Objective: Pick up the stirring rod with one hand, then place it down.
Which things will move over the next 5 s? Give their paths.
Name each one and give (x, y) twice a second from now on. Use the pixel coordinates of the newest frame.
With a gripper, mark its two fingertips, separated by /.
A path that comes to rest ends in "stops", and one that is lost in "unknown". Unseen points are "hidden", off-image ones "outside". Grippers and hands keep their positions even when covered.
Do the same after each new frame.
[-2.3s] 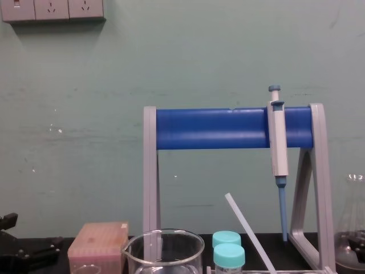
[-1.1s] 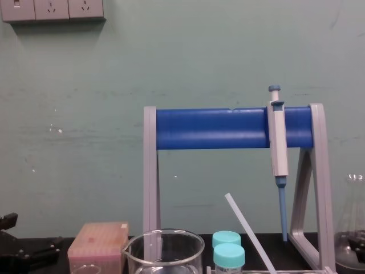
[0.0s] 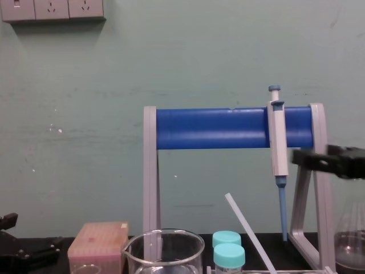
white translucent stirring rod: (271, 267) (271, 267) (271, 267) (271, 267) (271, 267) (271, 267) (271, 267) (271, 267) (274, 238) (286, 171) (315, 87)
right black gripper: (295, 157)/(330, 151) (260, 198)/(288, 185) (236, 225)/(260, 208) (228, 229)/(252, 212) (223, 230)/(246, 214) (225, 229)/(242, 215) (229, 226)/(240, 217) (234, 224)/(240, 218) (248, 190)/(252, 187) (274, 119)/(278, 117) (312, 32)/(316, 33)

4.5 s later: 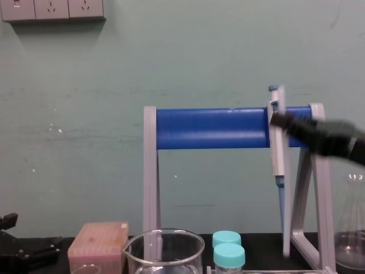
white translucent stirring rod: (286, 171) (315, 87) (319, 86) (317, 90) (315, 92) (314, 95) (314, 97) (314, 106) (306, 147) (297, 185) (288, 212)
right black gripper: (274, 119)/(278, 117) (312, 32)/(316, 33) (315, 30)/(319, 31) (313, 35)/(317, 36) (310, 38)/(314, 39) (310, 39)/(314, 40) (309, 41)/(313, 42) (307, 49)/(311, 50) (296, 90)/(300, 90) (284, 128)/(288, 126) (271, 156)/(275, 153)

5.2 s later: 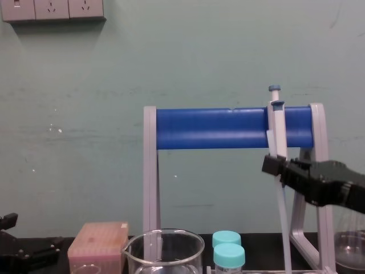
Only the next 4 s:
white translucent stirring rod: (283, 220) (283, 249) (280, 253) (277, 256) (272, 265) stops
right black gripper: (266, 164)/(270, 162) (264, 196)/(268, 193) (260, 200)/(268, 195) (257, 203)/(268, 196) (252, 207)/(270, 196) (259, 198)/(288, 185) (289, 189)/(316, 178) (321, 207)/(331, 198) (347, 221)/(344, 214)

